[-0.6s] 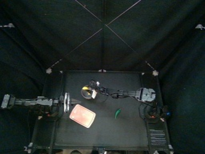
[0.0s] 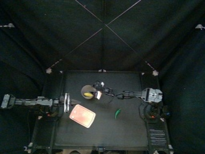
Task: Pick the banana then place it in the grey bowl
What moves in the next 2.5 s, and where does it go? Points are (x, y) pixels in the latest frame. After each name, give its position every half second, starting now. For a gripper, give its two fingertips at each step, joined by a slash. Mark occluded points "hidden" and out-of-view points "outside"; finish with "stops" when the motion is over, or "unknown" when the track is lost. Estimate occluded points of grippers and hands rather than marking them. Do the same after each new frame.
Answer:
right gripper: (89, 92)/(88, 96) (101, 95)/(100, 101) (105, 96)/(104, 102) (107, 97)/(107, 103) stops

